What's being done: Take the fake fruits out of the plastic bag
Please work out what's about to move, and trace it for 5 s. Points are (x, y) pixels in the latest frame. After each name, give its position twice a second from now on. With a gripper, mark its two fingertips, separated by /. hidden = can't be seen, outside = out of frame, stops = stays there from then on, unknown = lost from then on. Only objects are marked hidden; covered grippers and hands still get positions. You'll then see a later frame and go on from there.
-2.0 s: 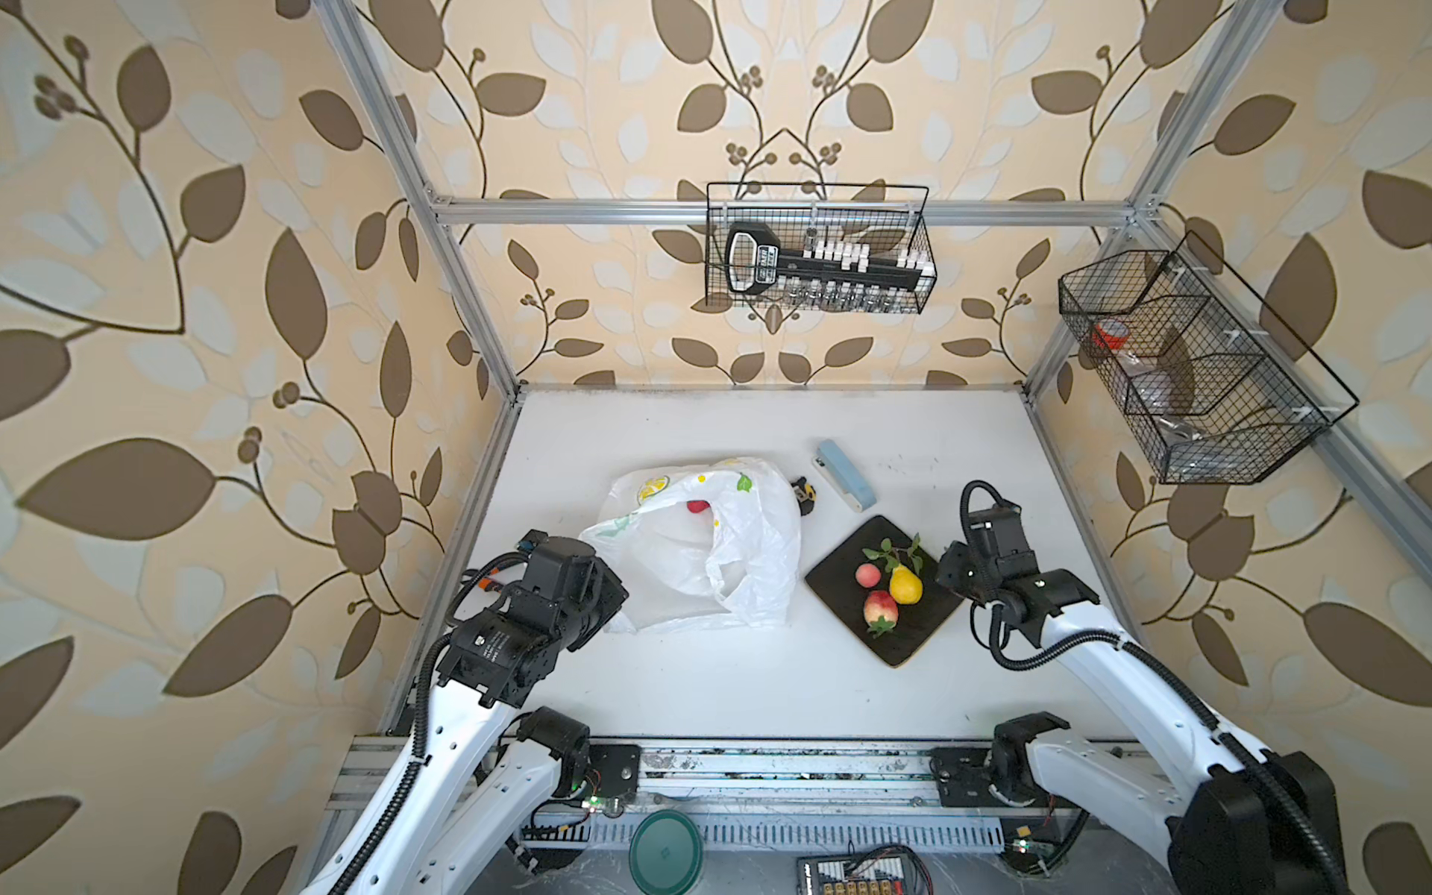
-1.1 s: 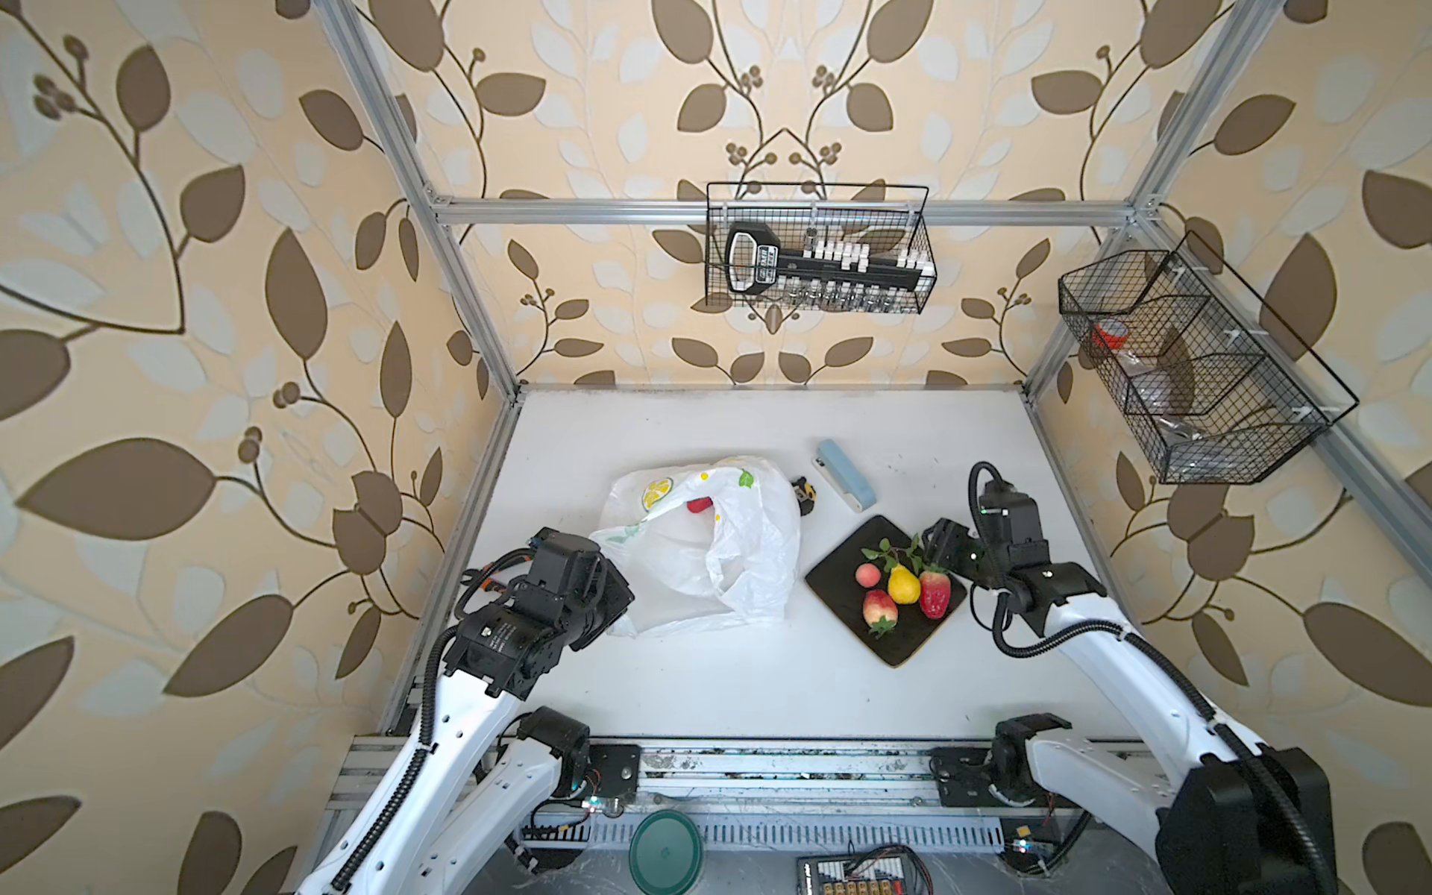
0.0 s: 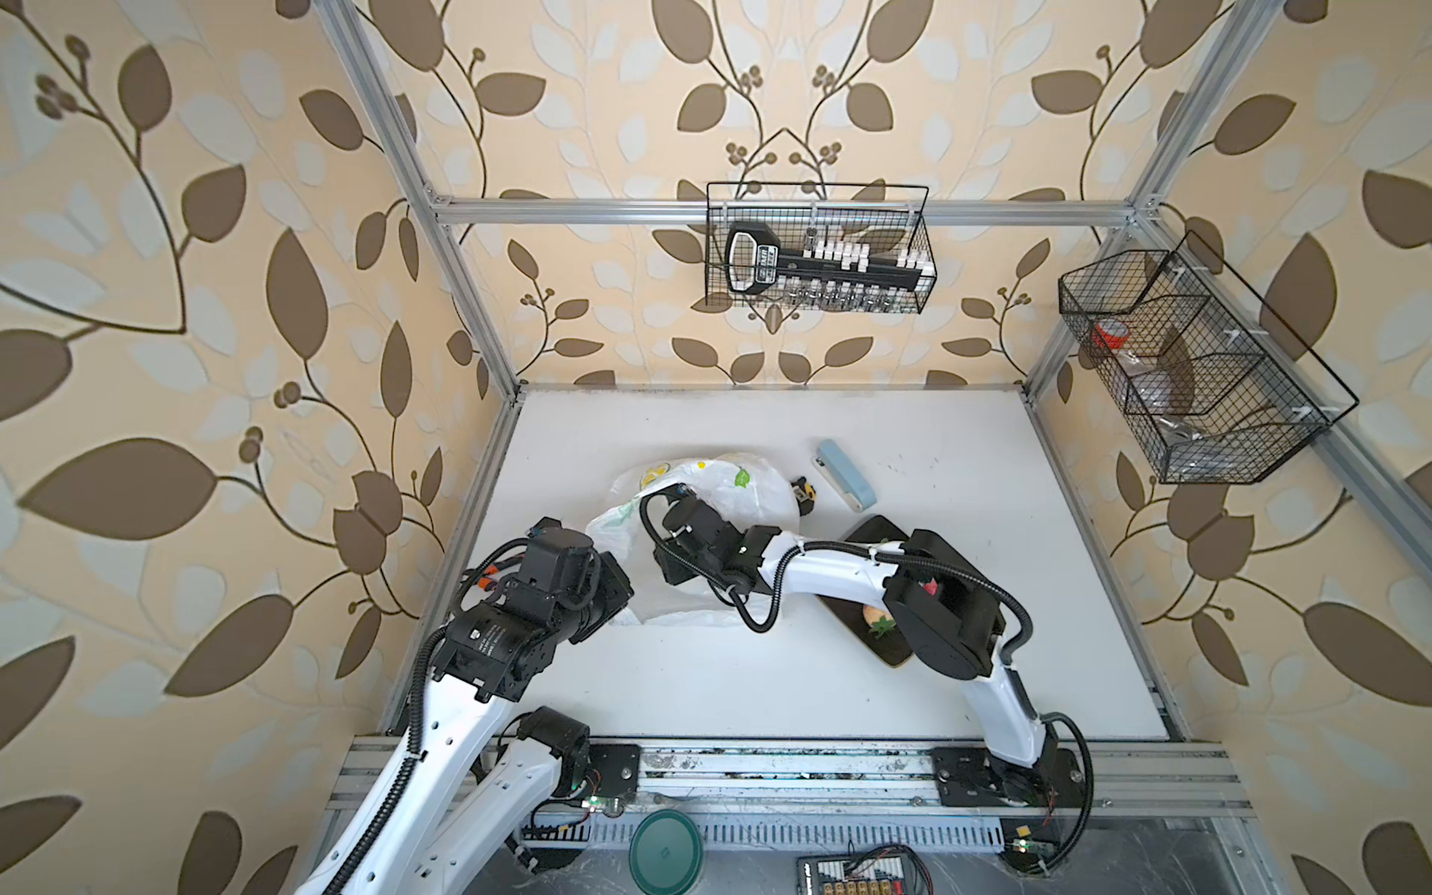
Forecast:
glossy red fake fruit: hidden hidden hidden hidden (712, 560) (719, 592) (819, 584) hidden hidden hidden hidden
robot's right gripper: (656, 554)/(682, 545) (713, 524)/(749, 519) (730, 507)/(767, 507) (726, 517)/(750, 517) (689, 549)/(710, 540) (692, 597)/(701, 574) (805, 572)/(826, 562) (826, 573)/(849, 565) (818, 564)/(853, 552) (710, 569)/(730, 548) (651, 560)/(671, 547)

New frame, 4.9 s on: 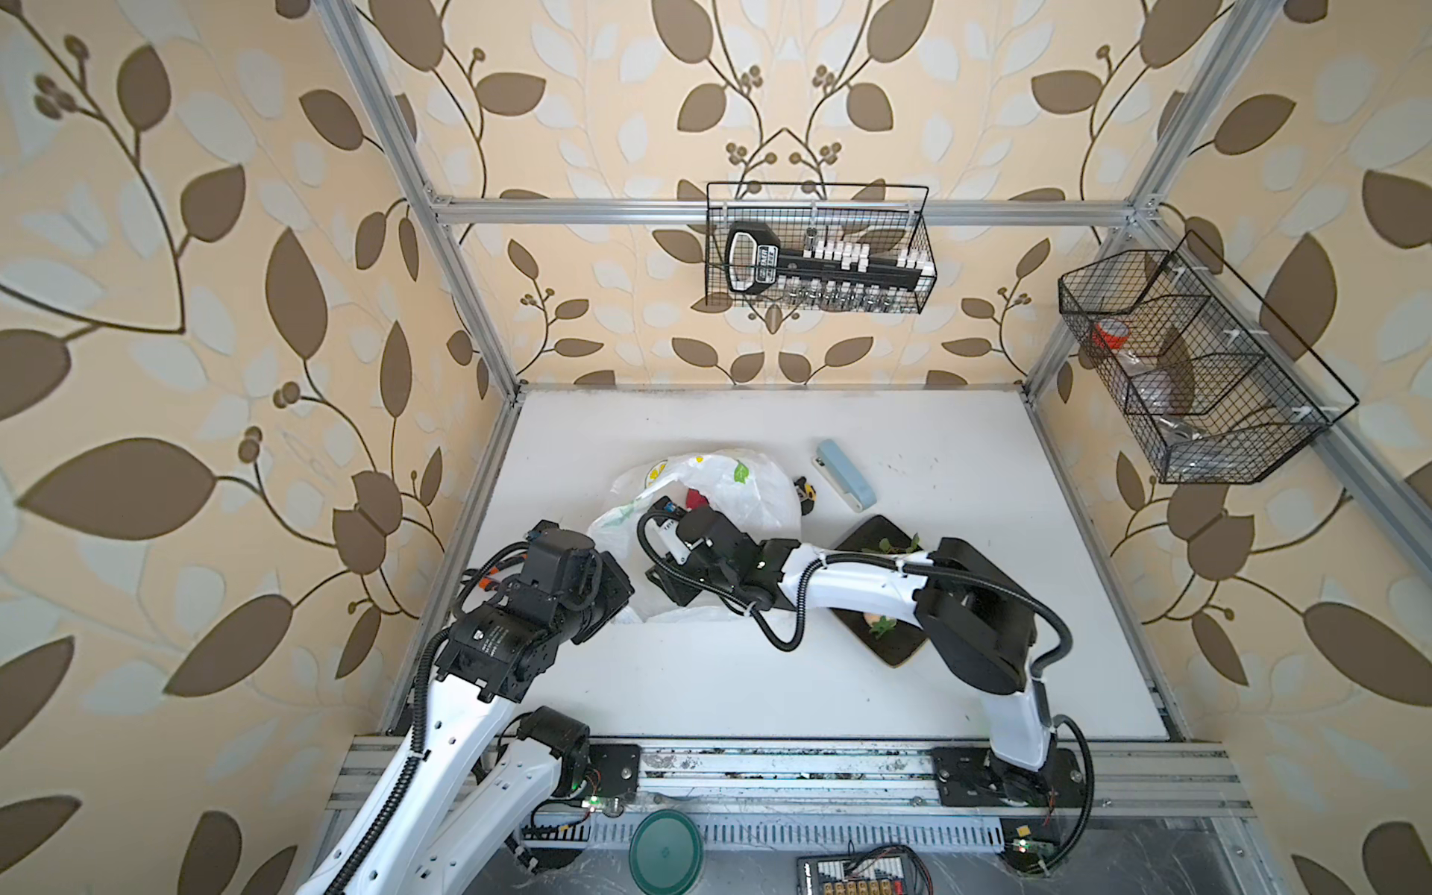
red and yellow fake fruit: (698, 497) hidden hidden hidden (671, 539) (691, 556) (784, 556) hidden hidden hidden hidden
robot's left gripper: (626, 581)/(626, 580) (632, 582)/(633, 581) (649, 594)/(650, 594) (651, 601)/(652, 600) (636, 583)/(637, 582) stops
robot's right gripper: (649, 574)/(667, 558) (668, 495)/(697, 492) (685, 485)/(717, 489) (691, 481)/(712, 484) (664, 523)/(686, 519) (671, 563)/(687, 548) (761, 574)/(778, 557) (858, 529)/(883, 528) (863, 515)/(887, 516) (865, 529)/(890, 529) (862, 535)/(898, 534)

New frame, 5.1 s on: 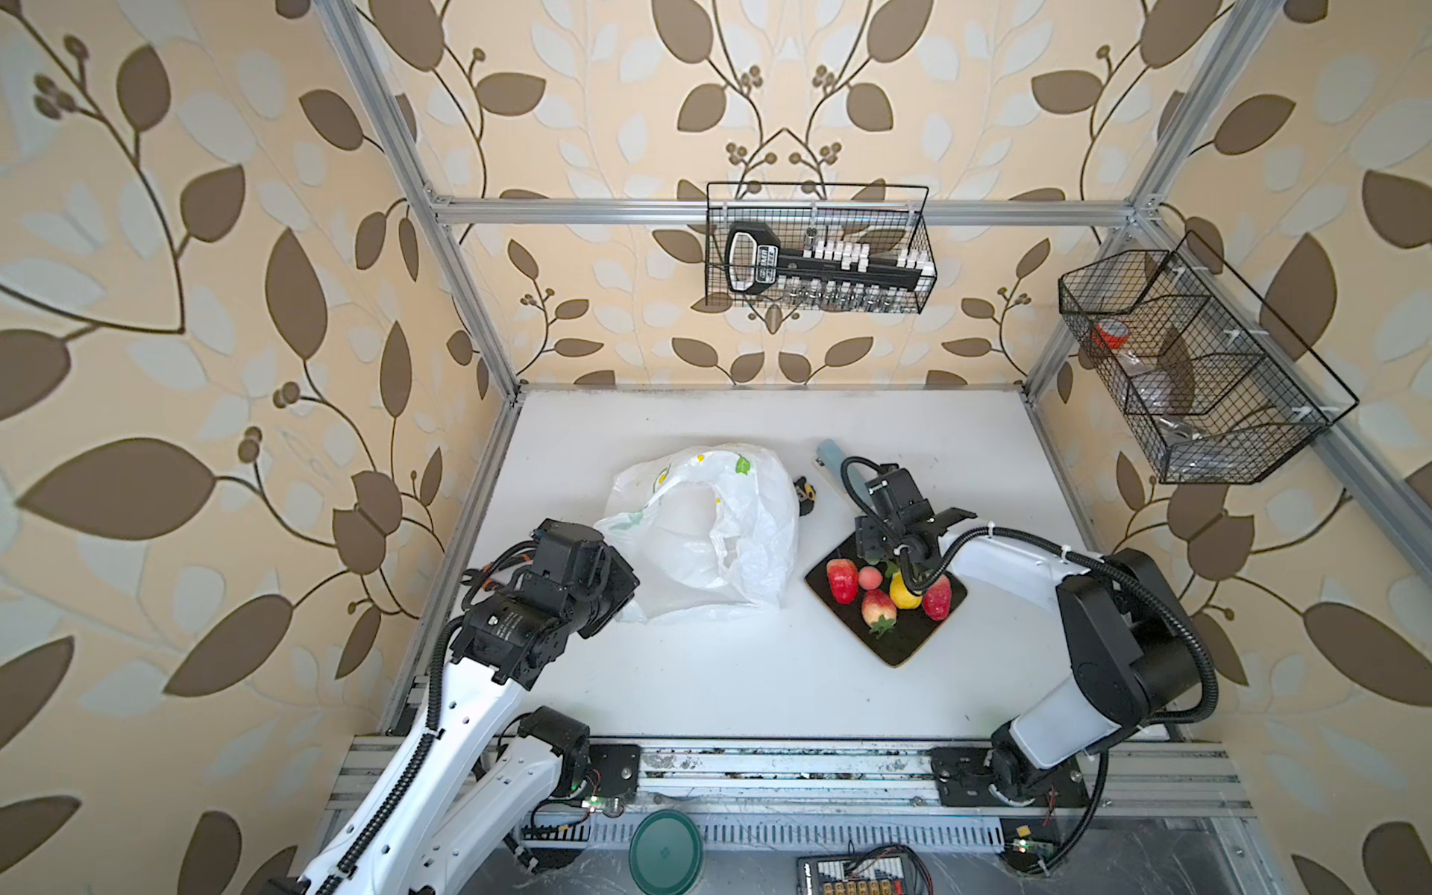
yellow-orange fake mango: hidden hidden hidden hidden hidden hidden (692, 508) (700, 535) (755, 554) (861, 562) (873, 571)
robot's left gripper: (629, 577)/(630, 576) (634, 575)/(635, 575) (636, 576)/(637, 575) (631, 580)/(632, 579) (626, 587)/(628, 586) (627, 589)/(628, 588) (621, 576)/(622, 575) (606, 558)/(607, 557) (608, 559)/(609, 558) (617, 567)/(617, 566) (629, 577)/(630, 576)
robot's right gripper: (861, 536)/(899, 534) (800, 514)/(831, 505) (663, 545)/(687, 529) (704, 498)/(740, 482) (723, 493)/(762, 481) (714, 492)/(738, 484) (689, 524)/(711, 513) (683, 563)/(702, 546) (745, 586)/(762, 565) (859, 577)/(889, 576) (868, 581)/(909, 583)

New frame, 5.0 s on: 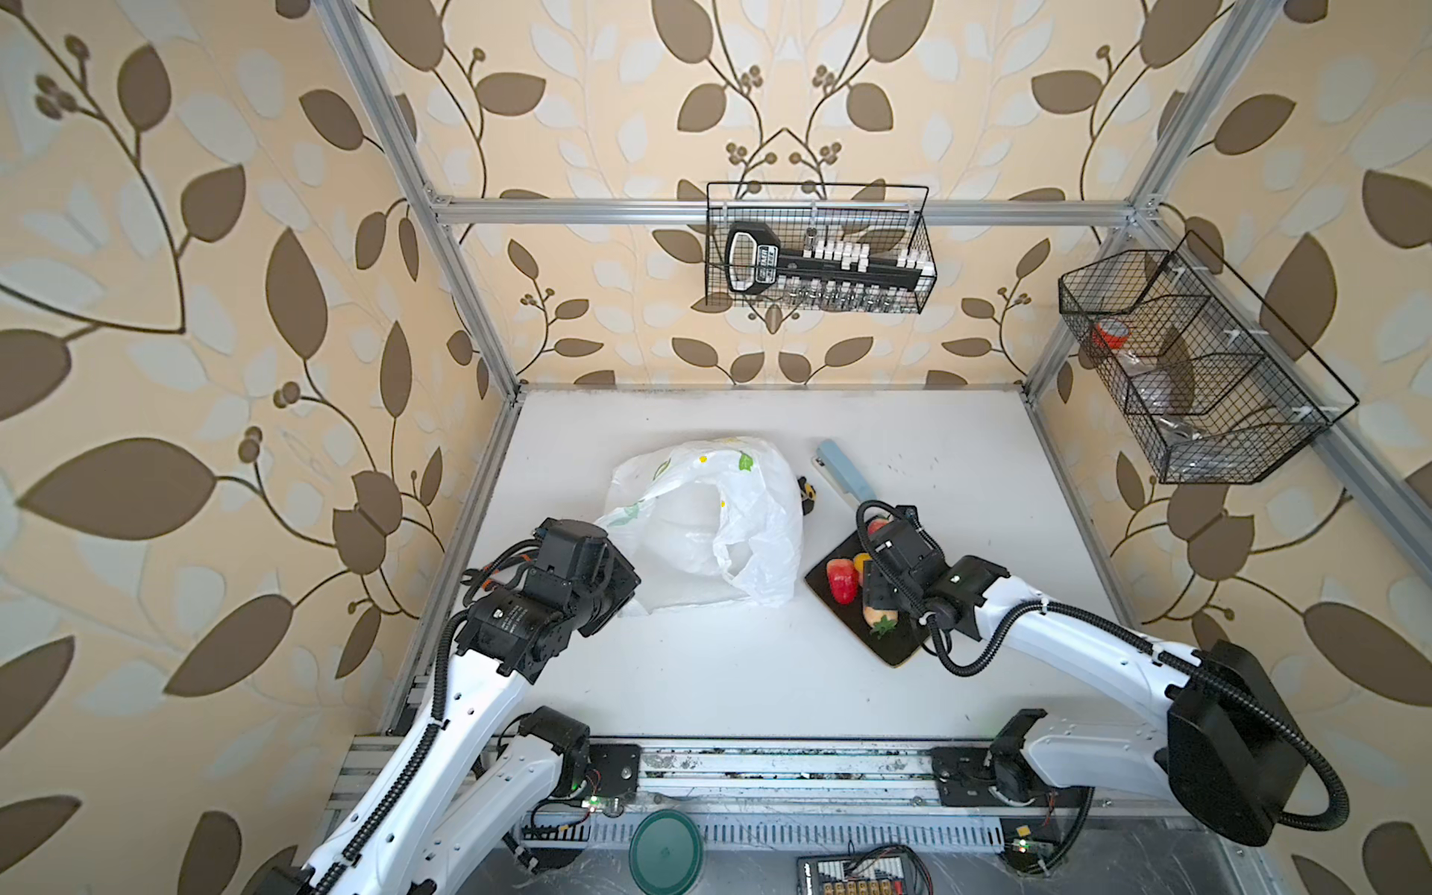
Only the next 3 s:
white plastic bag with lemon print: (705, 524) (707, 524) (707, 535) (700, 553) stops
robot's left gripper: (629, 577)/(629, 576) (646, 574)/(647, 574) (637, 590)/(679, 559) (529, 567)/(592, 530) (510, 558)/(568, 532) (559, 539)/(614, 529) (571, 529)/(624, 521)
robot's right gripper: (868, 581)/(909, 583) (861, 548)/(908, 552) (870, 522)/(915, 528) (907, 504)/(951, 515) (956, 526)/(1002, 539) (935, 514)/(985, 518) (934, 506)/(988, 509)

